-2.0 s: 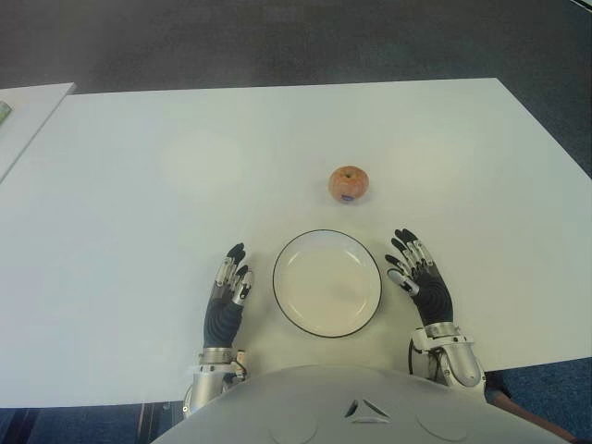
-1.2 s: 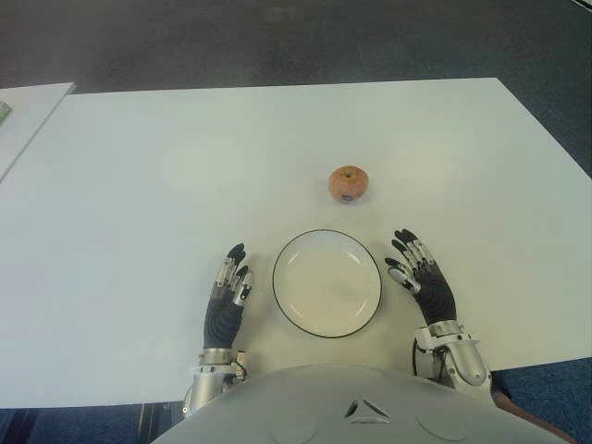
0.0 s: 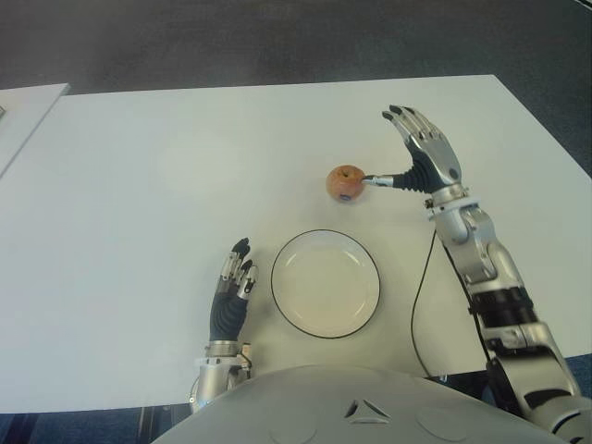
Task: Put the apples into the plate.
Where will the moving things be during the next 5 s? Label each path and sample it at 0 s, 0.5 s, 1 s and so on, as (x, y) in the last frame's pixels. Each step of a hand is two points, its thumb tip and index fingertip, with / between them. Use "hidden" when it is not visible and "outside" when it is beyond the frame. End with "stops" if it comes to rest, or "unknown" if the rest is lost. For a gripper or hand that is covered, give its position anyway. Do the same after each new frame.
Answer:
left robot hand: (255, 267)/(246, 239) (258, 267)/(249, 238) (260, 271)/(252, 241) (261, 272)/(253, 241) (261, 273)/(253, 242) (261, 273)/(253, 243) (262, 273)/(254, 243) (262, 274)/(255, 244) (263, 276)/(256, 246) stops
right robot hand: (363, 179)/(384, 113) (341, 161)/(354, 105) (326, 172)/(337, 125) (319, 172)/(329, 128) (318, 178)/(328, 135) (316, 184)/(327, 141) (314, 191)/(324, 148) (313, 196)/(323, 152) (313, 198)/(323, 154) (313, 199)/(324, 154) (319, 201)/(329, 160)

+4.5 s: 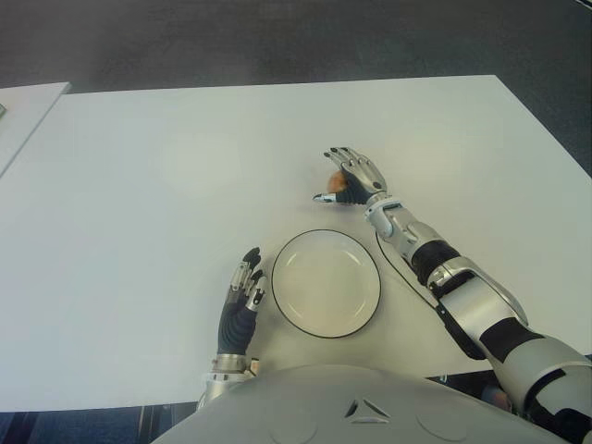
red apple: (348, 184) (349, 184) (351, 185) (352, 185) (354, 183) (356, 182) (357, 174) (359, 141) (350, 174) (340, 221) (339, 255)
right robot hand: (314, 199)/(325, 154) (319, 201)/(329, 160) (325, 204)/(333, 166) (330, 206)/(338, 171) (331, 204)/(340, 169) (332, 201)/(342, 168) (332, 194)/(343, 159) (334, 170)/(343, 124) (328, 211)/(329, 155) (324, 265)/(314, 202) (330, 302)/(311, 239)

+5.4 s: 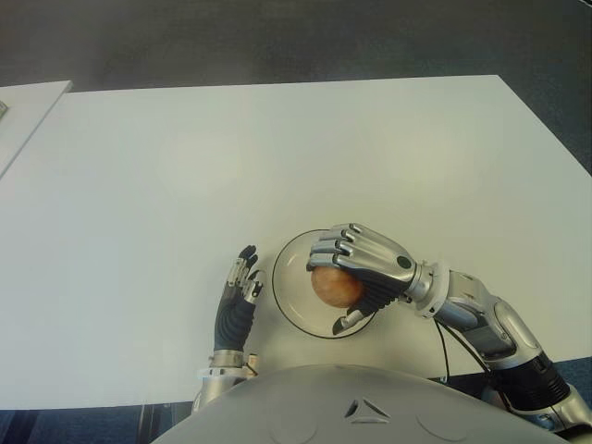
red apple: (338, 282) (345, 289) (346, 291) (347, 292) (327, 291) (333, 296) (330, 291) stops
left robot hand: (263, 272)/(253, 246) (264, 271)/(254, 245) (263, 271)/(253, 245) (263, 270)/(253, 244) (263, 269)/(253, 243) (262, 270)/(252, 244) (261, 270)/(252, 244) (253, 271)/(242, 246) (248, 272)/(237, 246) (244, 271)/(235, 247) (242, 271)/(233, 247)
right robot hand: (335, 331)/(308, 268) (344, 338)/(315, 277) (343, 340)/(317, 277) (337, 330)/(299, 262) (336, 328)/(293, 254) (362, 249)/(338, 182) (445, 194)/(424, 163) (441, 228)/(417, 200) (429, 249)/(408, 219) (410, 262)/(397, 224) (398, 271)/(389, 228)

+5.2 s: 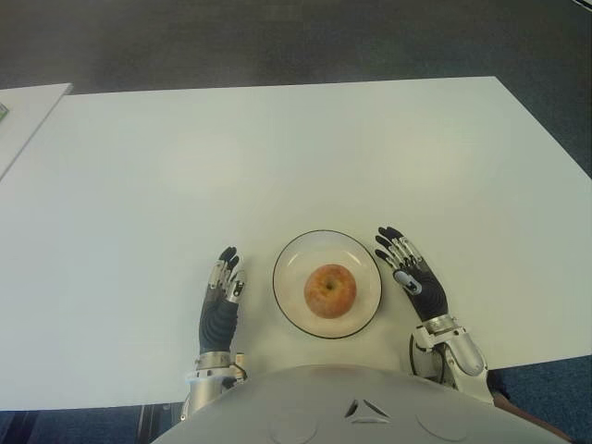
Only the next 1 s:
right robot hand: (396, 273)/(388, 228) (400, 259)/(393, 217) (401, 265)/(397, 226)

